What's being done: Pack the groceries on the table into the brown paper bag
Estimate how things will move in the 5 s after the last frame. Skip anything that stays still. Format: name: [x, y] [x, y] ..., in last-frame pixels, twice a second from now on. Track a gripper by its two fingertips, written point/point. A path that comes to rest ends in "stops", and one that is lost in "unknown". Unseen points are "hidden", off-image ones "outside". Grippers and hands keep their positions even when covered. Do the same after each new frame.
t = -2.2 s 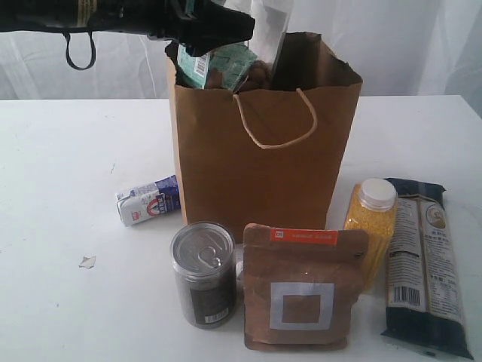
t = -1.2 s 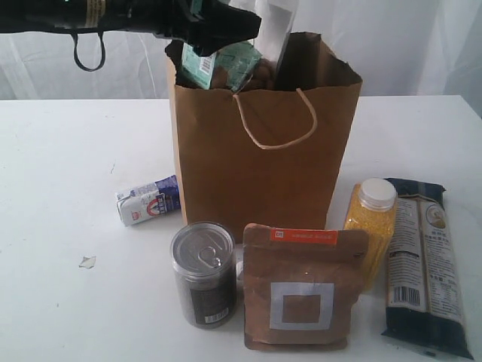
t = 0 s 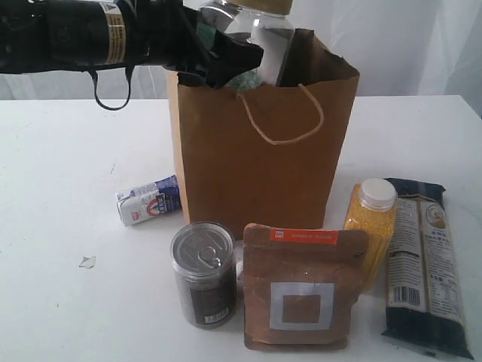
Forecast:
clear nut jar with gold lid: [242, 57] [247, 56] [252, 54] [252, 54] [251, 50] [247, 42] [255, 44] [266, 46] [263, 49] [257, 57] [257, 60]
brown paper bag: [259, 140] [260, 142] [260, 143] [260, 143] [261, 143] [261, 143] [262, 145] stops
robot's left gripper: [232, 25]/[275, 52] [237, 19]/[282, 47] [239, 22]/[284, 47] [244, 22]/[286, 51] [234, 9]/[282, 36] [233, 5]/[281, 29] [245, 7]/[289, 33] [256, 10]/[295, 38] [252, 9]/[293, 37] [246, 21]/[286, 57] [253, 24]/[289, 63]

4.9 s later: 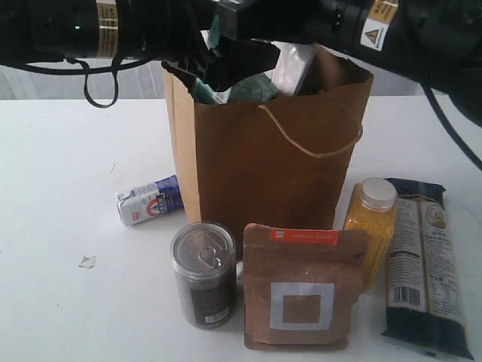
brown paper bag: [264, 148] [265, 148] [263, 148] [246, 155] [239, 158] stops
robot's left gripper: [251, 23]/[289, 61] [245, 24]/[278, 62] [230, 23]/[255, 56] [231, 12]/[257, 41] [233, 12]/[257, 41] outside/[251, 6] outside outside outside stops

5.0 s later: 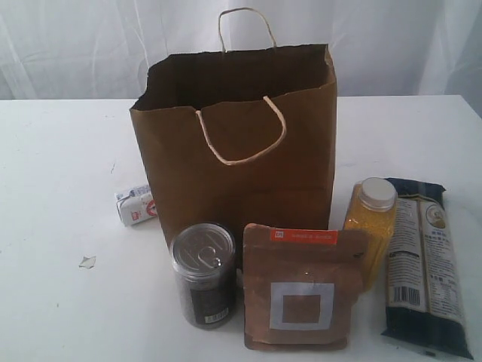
robot's right gripper: outside outside [440, 310]/[440, 310] [445, 311]/[445, 311] [446, 310]/[446, 310] [443, 317]/[443, 317] stops

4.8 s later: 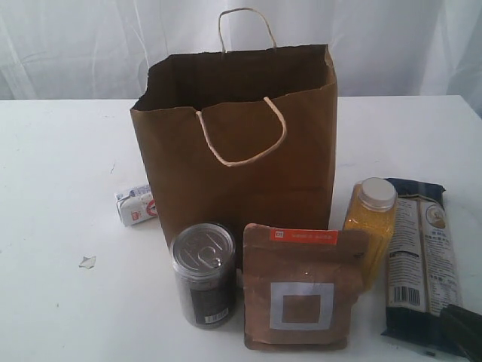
robot's left gripper: outside [15, 214]/[3, 307] outside/[4, 184] outside outside outside outside outside [7, 191]/[64, 214] [136, 197]/[200, 231] [167, 200]/[231, 220]

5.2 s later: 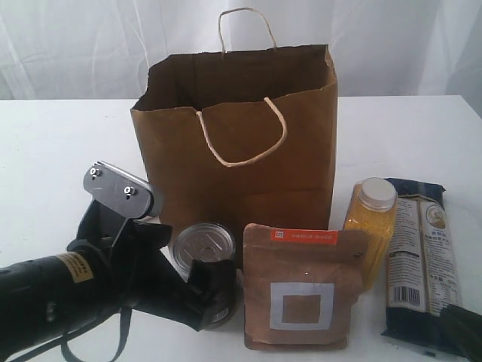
dark can with silver pull-tab lid: [204, 275] [204, 275] [204, 275] [203, 276] [163, 216] [112, 141] [62, 66] [130, 61] [197, 56] [265, 51] [281, 68]
robot's left gripper: [172, 197]/[237, 216] [174, 197]/[239, 215] [191, 192]/[255, 210] [197, 201]/[253, 218] [195, 194]/[254, 218] [122, 164]/[181, 201] outside outside outside outside/[271, 13] [246, 14]/[299, 35]

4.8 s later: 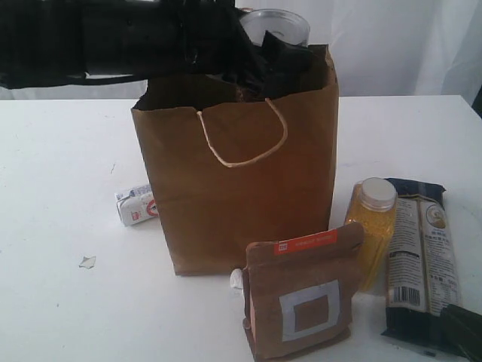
brown paper bag: [240, 158] [242, 159] [243, 160] [242, 160] [241, 159] [243, 160] [249, 161] stops
dark can with silver pull-tab lid: [273, 63] [292, 75] [304, 81] [301, 77] [294, 76] [288, 83] hidden hidden hidden hidden hidden
robot's left gripper: [227, 9]/[281, 31] [266, 27]/[316, 48] [271, 32]/[320, 55] [268, 29]/[317, 50] [247, 30]/[299, 51] [238, 20]/[305, 40] [243, 18]/[310, 38] outside/[261, 12] [71, 5]/[140, 34] [156, 185]/[188, 263] [157, 232]/[158, 236]

